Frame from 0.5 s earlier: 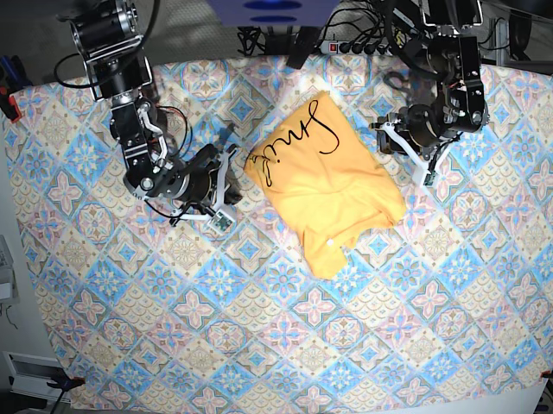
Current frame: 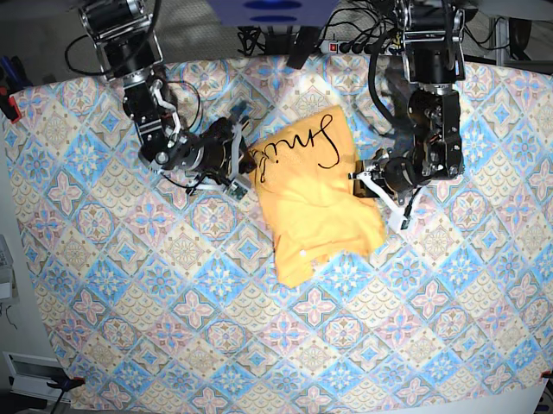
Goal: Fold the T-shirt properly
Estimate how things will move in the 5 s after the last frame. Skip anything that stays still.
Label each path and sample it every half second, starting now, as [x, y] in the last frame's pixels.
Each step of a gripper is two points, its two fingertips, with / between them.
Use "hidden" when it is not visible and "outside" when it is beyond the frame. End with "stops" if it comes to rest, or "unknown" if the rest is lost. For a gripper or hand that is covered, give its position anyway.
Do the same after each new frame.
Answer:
yellow T-shirt: [314, 193] [300, 196] [285, 198] [285, 198] [262, 206] [204, 224] [157, 239] stops
robot's left gripper: [370, 183]/[357, 182] [347, 201]/[334, 198] [426, 160]/[413, 160] [435, 130]/[422, 131] [431, 133]/[418, 135] [430, 138]/[417, 140] [430, 145]/[417, 147] [432, 127]/[418, 128] [434, 69]/[424, 70] [409, 8]/[401, 8] outside
robot's right gripper: [243, 163]/[243, 164] [252, 167]/[252, 167] [323, 165]/[323, 165] [331, 155]/[331, 155] [308, 165]/[308, 165] [216, 201]/[215, 201] [190, 202]/[190, 202] [167, 190]/[167, 190] [135, 87]/[135, 87] [146, 6]/[146, 6] outside

